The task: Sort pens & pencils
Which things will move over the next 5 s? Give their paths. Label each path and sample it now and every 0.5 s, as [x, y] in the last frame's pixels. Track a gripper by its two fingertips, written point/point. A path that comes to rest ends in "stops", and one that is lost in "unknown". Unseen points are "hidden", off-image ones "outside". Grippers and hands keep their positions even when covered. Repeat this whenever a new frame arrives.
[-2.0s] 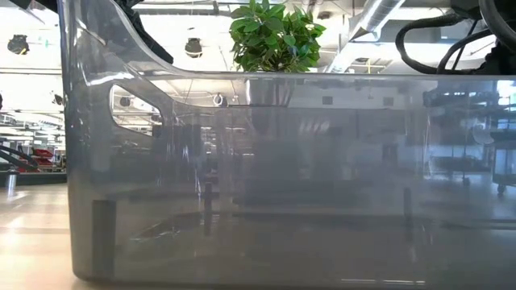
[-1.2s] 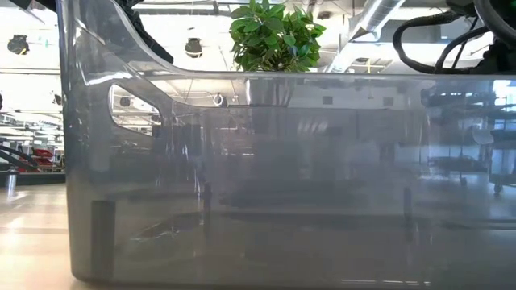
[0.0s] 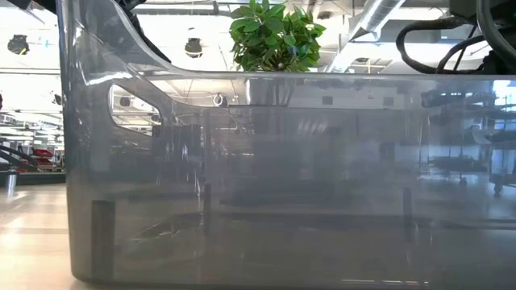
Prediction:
left gripper: [171, 64]/[165, 68] [171, 64]/[165, 68] [171, 64]/[165, 68] [171, 64]/[165, 68] [169, 68]/[163, 72] [166, 72]/[160, 75] stops
right gripper: [430, 134]/[440, 140] [428, 130]/[438, 136] [434, 132]/[444, 139] [430, 133]/[441, 140] [421, 143]/[432, 148] [419, 148]/[431, 154] [413, 155]/[427, 159] [405, 161]/[420, 164] [398, 165]/[413, 167] [389, 165]/[405, 167] [381, 165]/[397, 167]

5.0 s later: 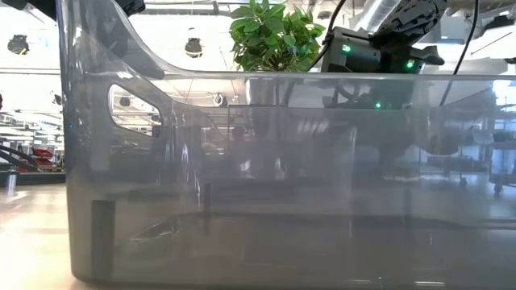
left gripper: [164, 75]/[158, 78] [164, 75]/[158, 78] [164, 75]/[158, 78] [164, 75]/[158, 78] [170, 76]/[164, 80] [180, 78]/[174, 82] [203, 91]/[197, 94] [238, 119]/[229, 121] [252, 136]/[243, 138] [258, 136]/[249, 138] [268, 135]/[260, 137]
right gripper: [381, 165]/[397, 167] [368, 146]/[382, 148] [347, 88]/[356, 91] [346, 84]/[356, 88] [347, 85]/[356, 89] [349, 86]/[358, 90] [354, 91]/[362, 95] [362, 99]/[370, 103] [366, 102]/[374, 106] [367, 108]/[375, 112] [368, 121]/[379, 125]

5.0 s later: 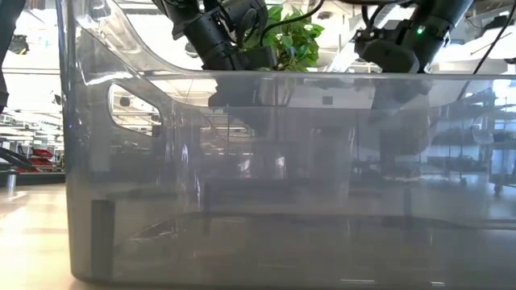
translucent gray plastic bin: [291, 171] [291, 171] [288, 171] [277, 166] [261, 153] [258, 149] stops
left gripper: [268, 135]/[260, 137] [270, 135]/[262, 137] [264, 155]/[249, 155] [260, 162]/[241, 162] [235, 149]/[219, 147] [217, 130]/[205, 130] [221, 126]/[207, 124] [236, 122]/[217, 117] [242, 124]/[223, 119] [249, 131]/[231, 128] [272, 158]/[254, 156]
right gripper: [368, 121]/[379, 125] [366, 124]/[378, 128] [368, 127]/[380, 131] [368, 127]/[381, 131] [368, 127]/[380, 131] [366, 127]/[378, 131] [364, 128]/[376, 132] [364, 129]/[376, 133] [364, 133]/[376, 137] [363, 138]/[376, 142] [363, 147]/[375, 151]

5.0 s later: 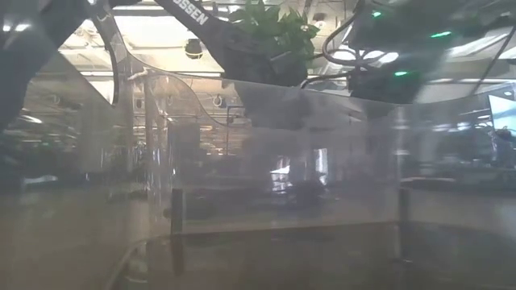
left gripper: [272, 158]/[254, 156] [279, 165]/[260, 163] [281, 167]/[261, 165] [284, 171]/[264, 168] stops

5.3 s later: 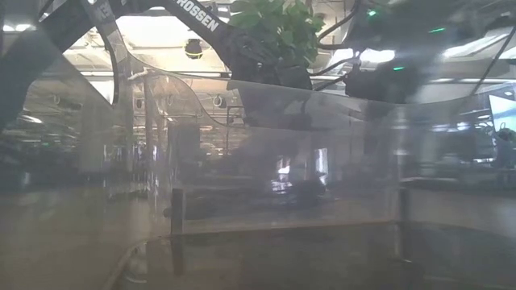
green potted plant: [275, 76] [275, 76] [275, 76] [275, 76] [275, 76] [274, 76] [270, 76] [266, 77] [263, 78] stops
left gripper: [285, 169]/[266, 167] [285, 169]/[266, 167] [285, 169]/[266, 167] [285, 169]/[266, 167] [285, 169]/[266, 167] [285, 168]/[265, 166] [282, 164]/[262, 162] [275, 144]/[257, 142] [265, 114]/[249, 112] [255, 83]/[242, 82] [251, 72]/[238, 70]
right gripper: [361, 144]/[373, 147] [362, 151]/[375, 154] [363, 158]/[376, 161] stops

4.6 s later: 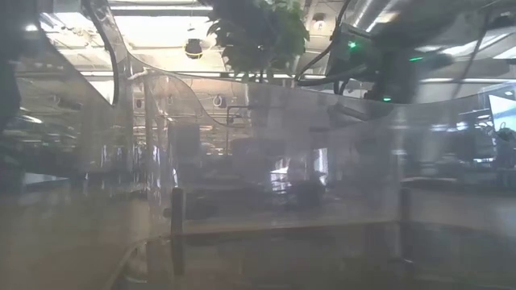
left gripper: [253, 77]/[240, 76] [251, 70]/[238, 68] [240, 74]/[229, 71] [201, 123]/[192, 121] [197, 145]/[185, 144] [195, 159]/[181, 158] [195, 160]/[181, 159] [197, 161]/[183, 161] [199, 167]/[184, 166] [198, 173]/[184, 172] [202, 181]/[188, 180]
right gripper: [362, 159]/[376, 161] [362, 159]/[376, 161] [343, 151]/[357, 155] [324, 151]/[338, 154] [312, 153]/[326, 156] [305, 155]/[318, 158] stops

